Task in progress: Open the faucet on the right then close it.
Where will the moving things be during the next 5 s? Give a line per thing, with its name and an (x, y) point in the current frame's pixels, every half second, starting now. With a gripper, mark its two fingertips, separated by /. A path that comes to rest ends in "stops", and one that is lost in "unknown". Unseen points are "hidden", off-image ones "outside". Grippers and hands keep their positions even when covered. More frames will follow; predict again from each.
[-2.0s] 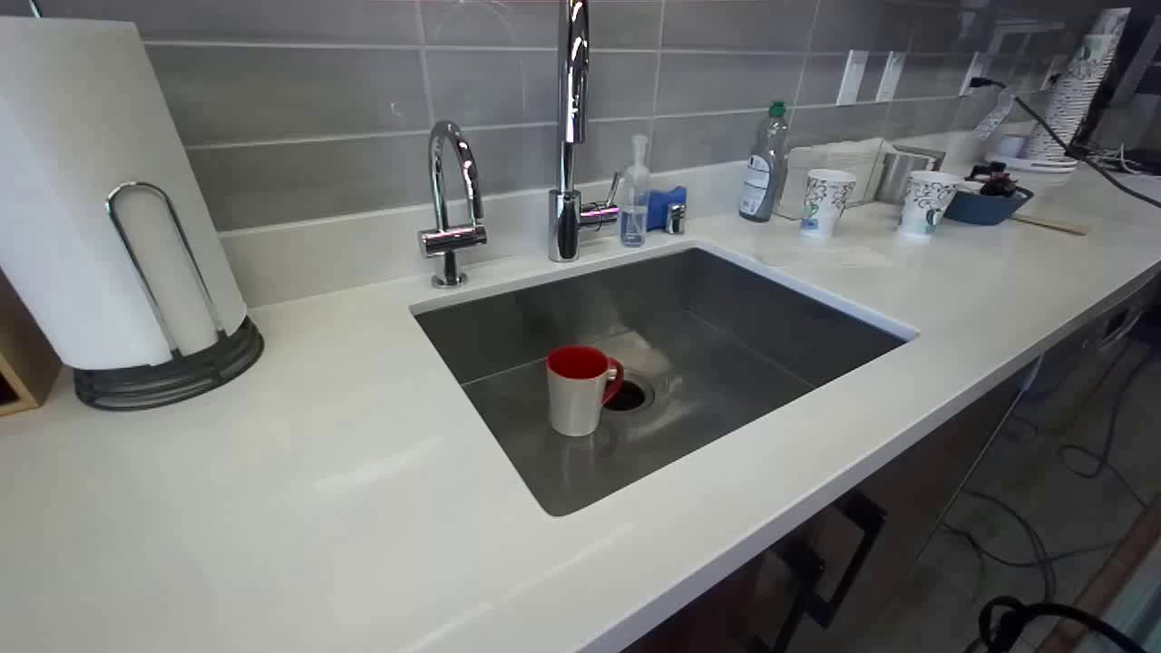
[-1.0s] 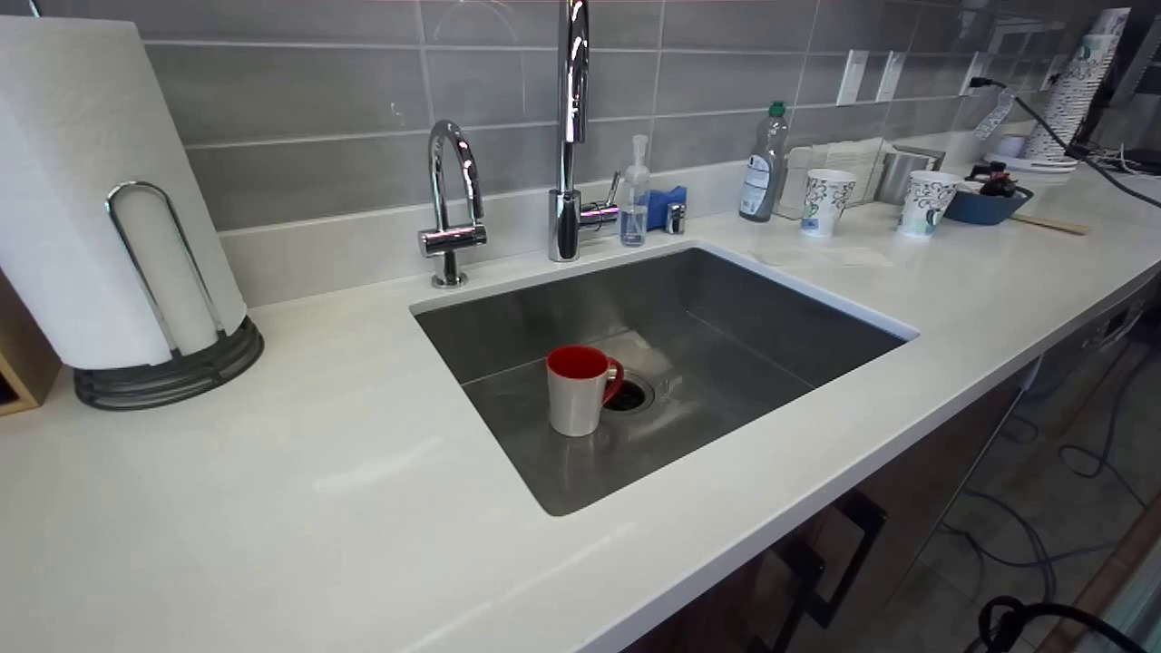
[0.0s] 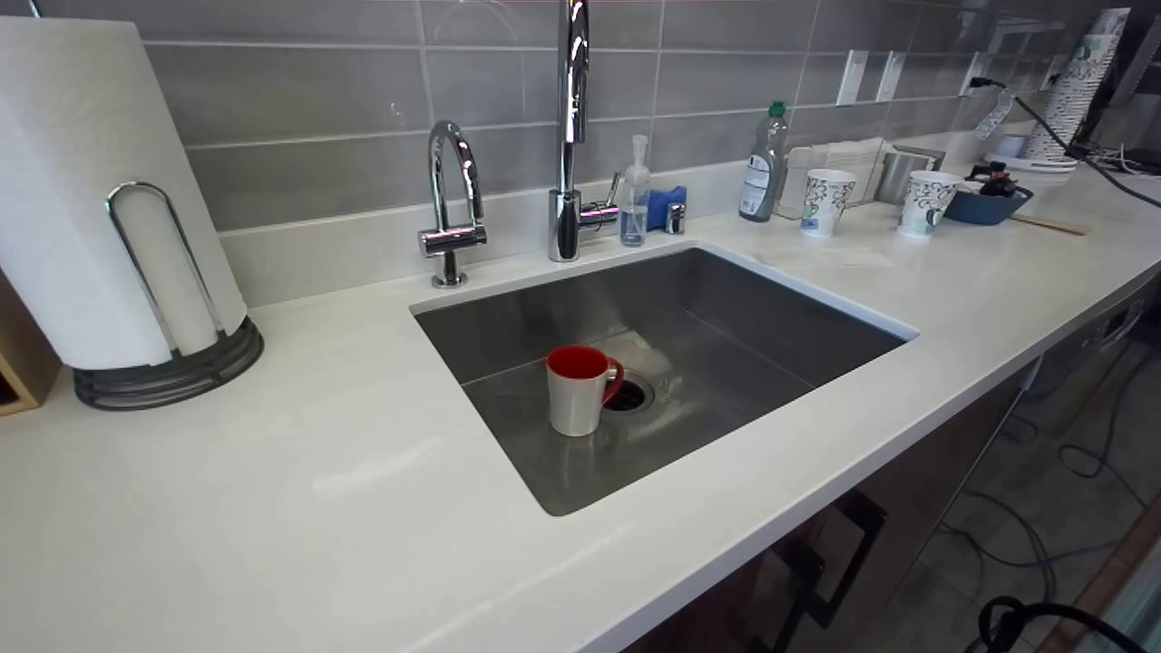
gripper: outside outside (1037, 2)/(974, 6) (871, 40)/(813, 40) (770, 66)/(734, 66) (685, 102)/(676, 101) (682, 98)/(681, 98) (651, 115)/(651, 115) (632, 138)/(631, 138) (619, 153)/(619, 153) (611, 164)/(610, 164)

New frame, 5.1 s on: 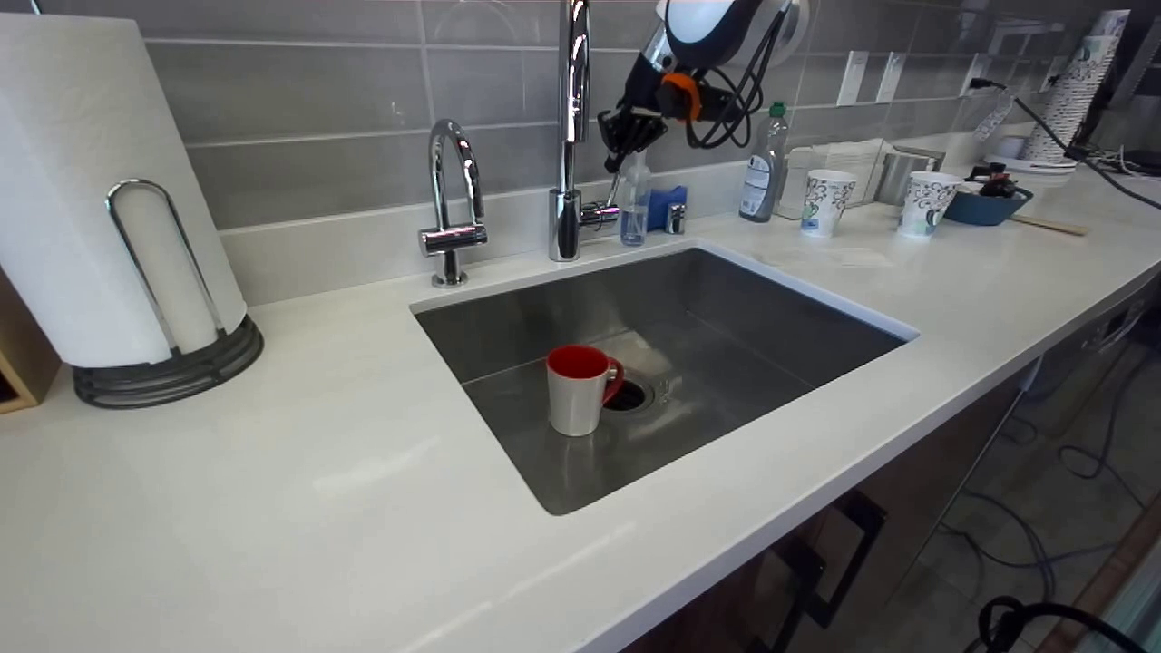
gripper: (610, 169)/(610, 169) (614, 175)/(614, 175) (620, 182)/(619, 182) (626, 191)/(625, 191) (620, 191)/(619, 191) (621, 196)/(621, 196) (626, 197)/(626, 197) (630, 196)/(629, 196) (626, 193)/(626, 193) (627, 181)/(627, 181) (641, 188)/(640, 188)

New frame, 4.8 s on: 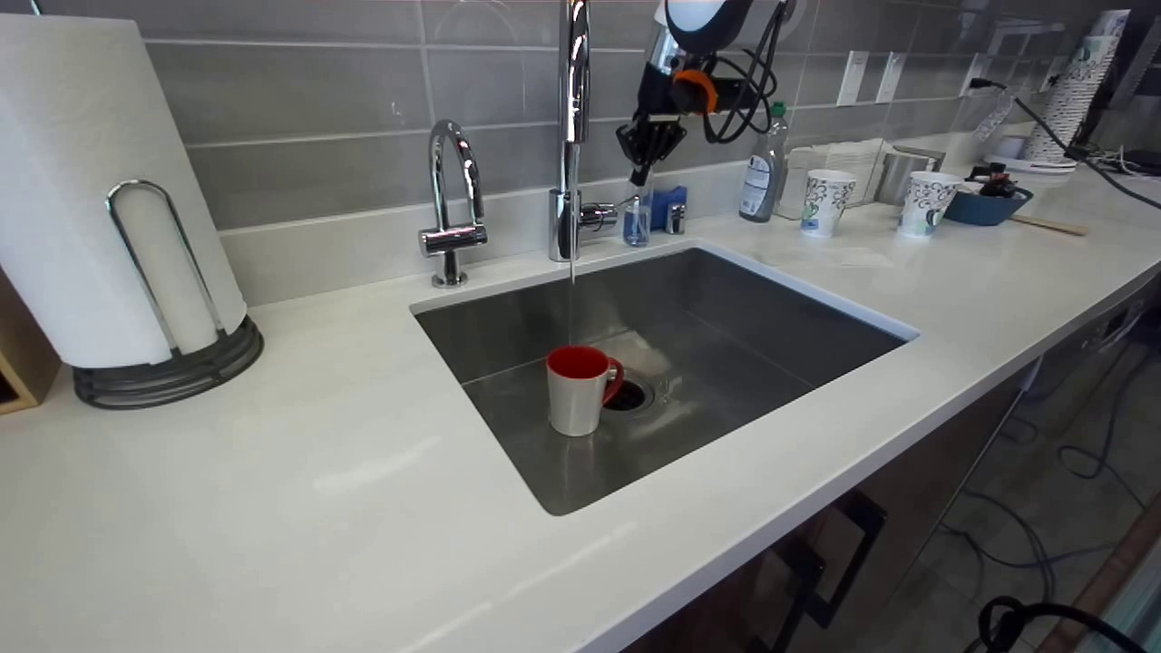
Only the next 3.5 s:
gripper: (638, 182)/(637, 182) (641, 195)/(640, 195) (636, 198)/(636, 198) (632, 198)/(632, 198) (632, 186)/(632, 186) (673, 158)/(673, 158) (748, 80)/(743, 77) outside

